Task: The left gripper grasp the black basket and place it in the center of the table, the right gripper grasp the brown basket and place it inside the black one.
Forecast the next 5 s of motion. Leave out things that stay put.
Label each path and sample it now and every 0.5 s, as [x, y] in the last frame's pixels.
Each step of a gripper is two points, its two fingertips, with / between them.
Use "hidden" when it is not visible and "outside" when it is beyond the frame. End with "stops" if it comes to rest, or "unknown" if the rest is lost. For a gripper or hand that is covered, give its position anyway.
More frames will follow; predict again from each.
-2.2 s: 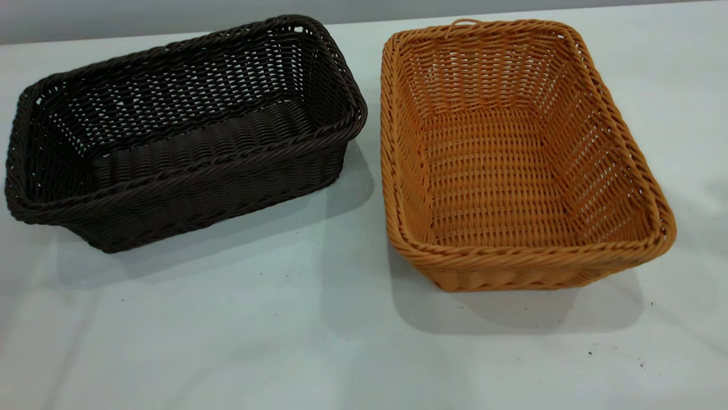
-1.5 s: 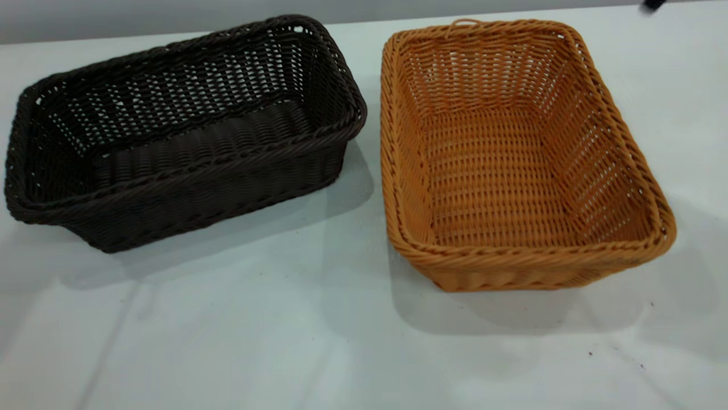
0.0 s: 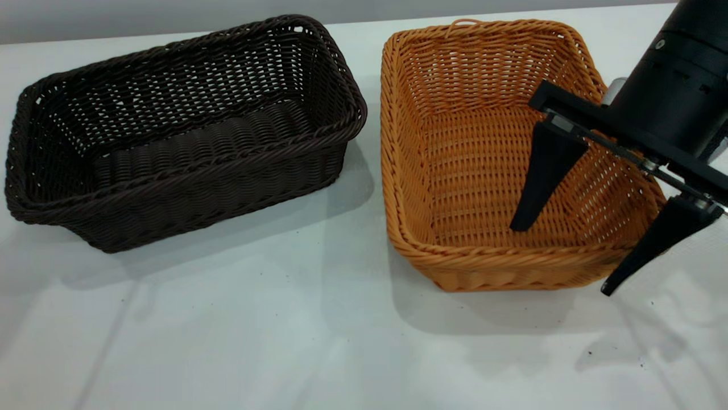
black wicker basket: [188, 134] [188, 134] [178, 138] [124, 159] [93, 181] stops
brown wicker basket: [516, 157] [507, 144] [477, 126] [441, 109] [453, 59] [454, 4] [478, 0] [482, 0] [483, 0] [472, 0] [472, 0]
left gripper: outside outside outside outside outside outside outside outside [117, 238]/[143, 179] [76, 236]/[101, 177] [93, 269]/[111, 205]
right gripper: [516, 228]/[606, 293] [513, 213]/[592, 273] [526, 192]/[577, 237] [548, 153]/[567, 172] [579, 99]/[596, 105] outside outside outside outside outside outside

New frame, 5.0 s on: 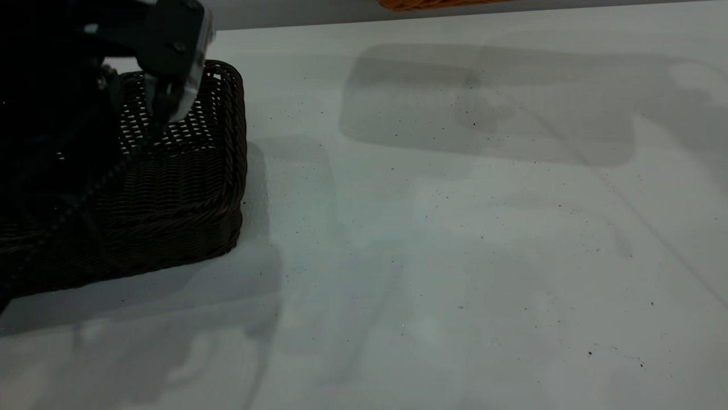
black wicker basket: [93, 181] [93, 181] [96, 177] [106, 174] [159, 173] [228, 178] [258, 188] [266, 190] [268, 191] [276, 194] [278, 195]
brown wicker basket: [472, 0] [469, 0] [465, 0] [461, 0] [457, 0] [459, 0] [466, 0] [469, 0] stops
left gripper: [93, 269]/[111, 205] [80, 273]/[96, 221] [77, 270]/[88, 234] [77, 268]/[84, 244] [118, 271]/[127, 246] [233, 277]/[237, 251] [273, 291]/[275, 263] [277, 297]/[281, 268] [278, 296]/[282, 268] [275, 299]/[286, 239] outside

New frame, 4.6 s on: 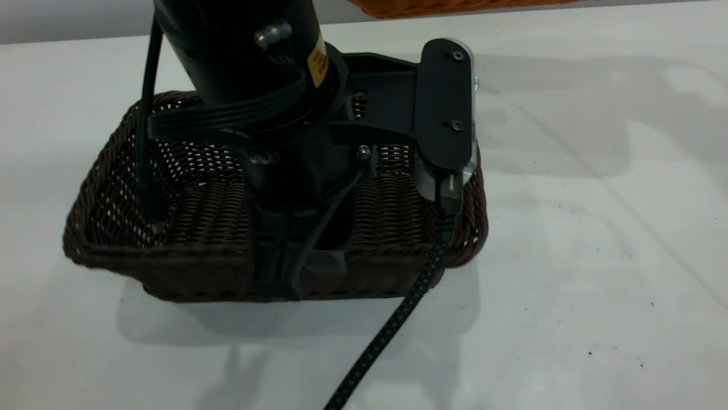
brown wicker basket: [469, 0] [473, 0] [478, 0] [461, 0] [318, 0] [234, 25] [243, 73] [252, 120] [248, 128] [251, 138] [264, 147]
right gripper: outside outside outside outside outside outside outside [434, 61]/[468, 49] [429, 83]/[461, 71] [423, 91]/[464, 85] [417, 80]/[480, 90]

